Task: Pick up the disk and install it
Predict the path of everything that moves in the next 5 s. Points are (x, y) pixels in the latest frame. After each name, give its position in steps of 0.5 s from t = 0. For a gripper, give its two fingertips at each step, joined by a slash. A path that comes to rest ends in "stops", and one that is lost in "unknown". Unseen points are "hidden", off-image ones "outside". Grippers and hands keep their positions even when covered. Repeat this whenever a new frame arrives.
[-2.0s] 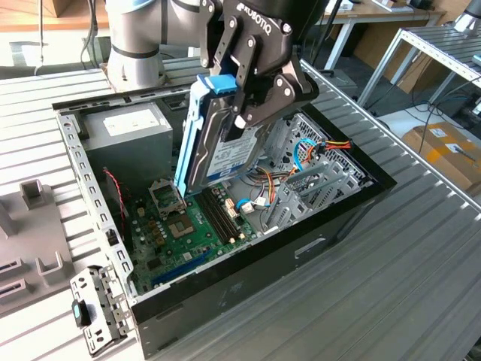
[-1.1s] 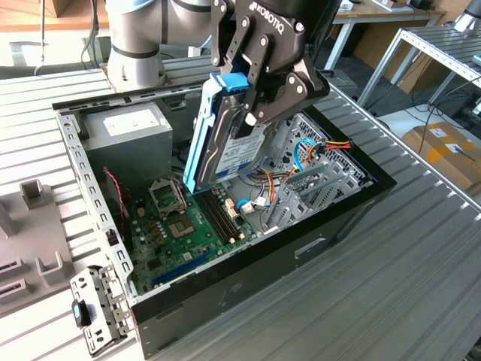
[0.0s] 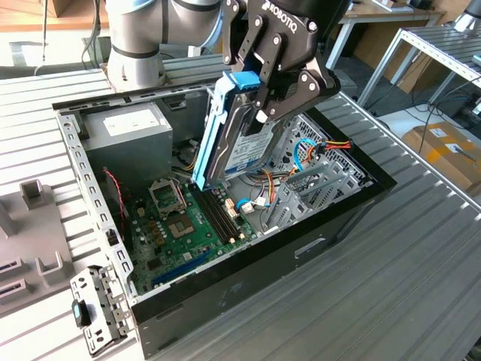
hard disk in blue caddy: (248, 124) (254, 123) (259, 121) (264, 120) (269, 119) (273, 118) (277, 117) (282, 120) (287, 123) (292, 126) (297, 129)
gripper: (239, 114)/(253, 131) (245, 113)/(259, 130) (249, 111)/(263, 128) (253, 110)/(267, 127) (258, 109)/(272, 126) (263, 108)/(277, 124) (266, 106)/(280, 122) (271, 107)/(284, 123) (277, 111)/(291, 128) (281, 114)/(295, 131) (286, 117)/(300, 135)

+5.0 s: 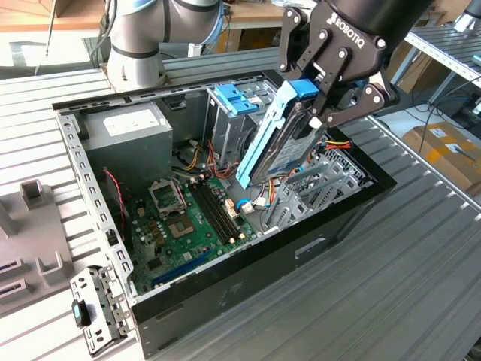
hard disk in blue caddy: (297, 129) (301, 131) (304, 134) (307, 136) (311, 139) (316, 141) (320, 143) (324, 146) (328, 148) (333, 150) (337, 150)
gripper: (286, 117)/(300, 135) (289, 120)/(303, 137) (293, 122)/(307, 139) (296, 124)/(310, 141) (299, 126)/(314, 143) (304, 128)/(318, 146) (307, 130)/(322, 148) (310, 132)/(326, 150) (315, 134)/(330, 152) (321, 137)/(336, 155) (326, 137)/(342, 154)

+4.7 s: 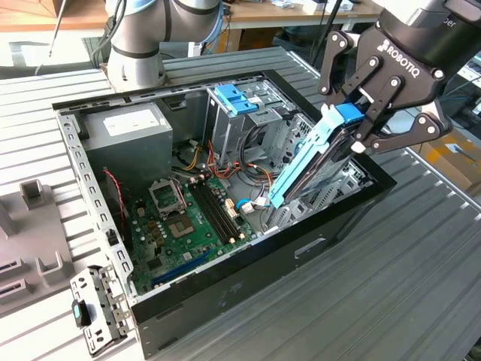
hard disk in blue caddy: (334, 151) (338, 150) (342, 148) (346, 147) (350, 146) (355, 144) (361, 142) (366, 137) stops
gripper: (323, 137)/(338, 155) (328, 136)/(343, 154) (332, 135)/(348, 153) (336, 134)/(351, 151) (339, 133)/(355, 150) (345, 131)/(360, 148) (350, 129)/(365, 146) (356, 127)/(371, 143) (360, 121)/(375, 137) stops

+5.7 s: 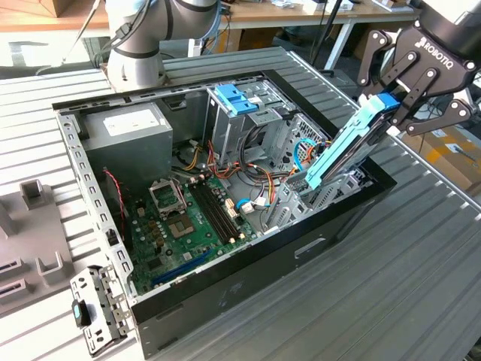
hard disk in blue caddy: (367, 135) (365, 137) (364, 138) (359, 138) (352, 136) (347, 137) (345, 140) (342, 142) (340, 143) (337, 147) (334, 151)
gripper: (358, 123)/(372, 139) (356, 124)/(371, 140) (355, 125)/(369, 141) (353, 126)/(366, 142) (345, 124)/(358, 139) (341, 125)/(353, 140) (338, 128)/(351, 143) (336, 131)/(348, 146) (334, 132)/(345, 146) (331, 135)/(343, 149) (329, 140)/(340, 154)

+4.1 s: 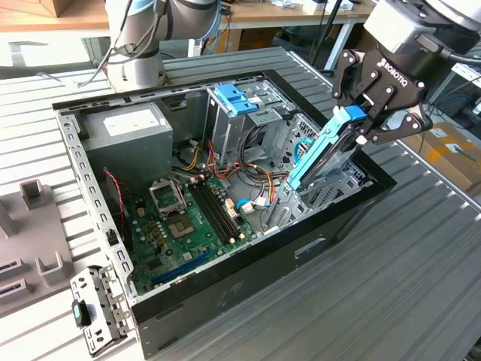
hard disk in blue caddy: (339, 144) (336, 148) (333, 152) (330, 156) (328, 159) (326, 163) (323, 166) (321, 169) (309, 186) (302, 196) (302, 196)
gripper: (333, 132)/(345, 146) (331, 136)/(342, 150) (328, 141)/(339, 155) (325, 145)/(337, 159) (323, 150)/(334, 164) (321, 153)/(331, 167) (319, 156)/(330, 170) (317, 153)/(332, 172) (317, 152)/(333, 173) (317, 152)/(332, 173) (321, 161)/(326, 167)

